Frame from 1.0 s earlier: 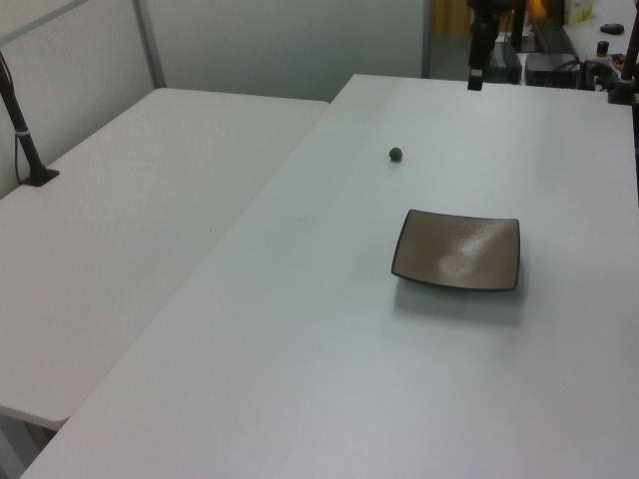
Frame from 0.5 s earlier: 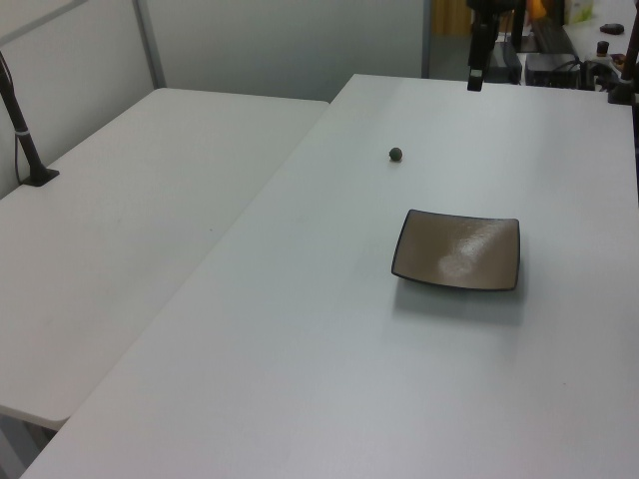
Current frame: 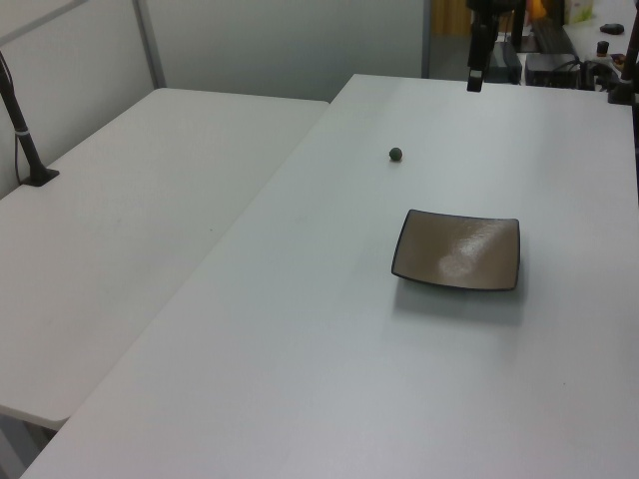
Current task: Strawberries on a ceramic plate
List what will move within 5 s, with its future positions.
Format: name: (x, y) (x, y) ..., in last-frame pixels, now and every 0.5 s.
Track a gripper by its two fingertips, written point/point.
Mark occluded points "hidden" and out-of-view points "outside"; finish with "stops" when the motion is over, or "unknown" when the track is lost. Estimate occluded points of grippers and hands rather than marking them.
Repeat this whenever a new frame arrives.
gripper: (481, 74)/(474, 92) (473, 77)/(465, 95) (457, 72)/(447, 89) (439, 75)/(424, 91) (435, 83)/(417, 99) (422, 83)/(403, 98) (416, 94)/(396, 109) (406, 118)/(387, 135) (397, 132)/(379, 151) (400, 144)/(384, 163) (395, 152)/(389, 159)

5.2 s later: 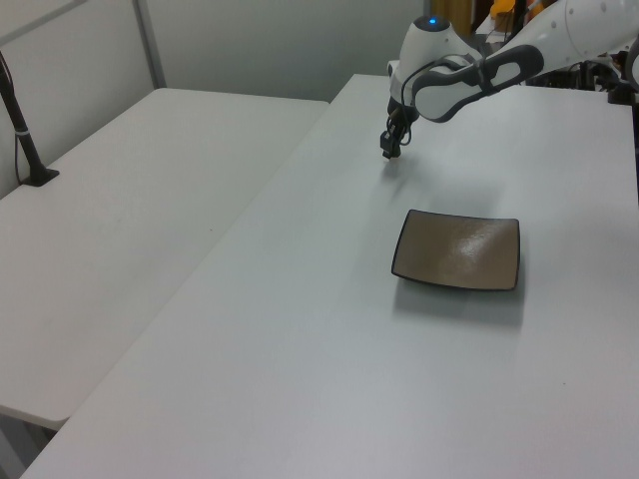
small dark strawberry: (394, 151) (406, 112) (432, 95) (468, 107) (487, 165) (471, 209) (454, 240) (453, 257) stops
gripper: (394, 150)/(388, 157) (404, 111)/(398, 118) (426, 96)/(421, 103) (462, 112)/(460, 118) (484, 171)/(484, 178) (466, 214)/(465, 223) (450, 242)/(448, 251) (448, 238)/(443, 258) (446, 186)/(437, 211) (476, 97)/(463, 116) (501, 73)/(492, 90)

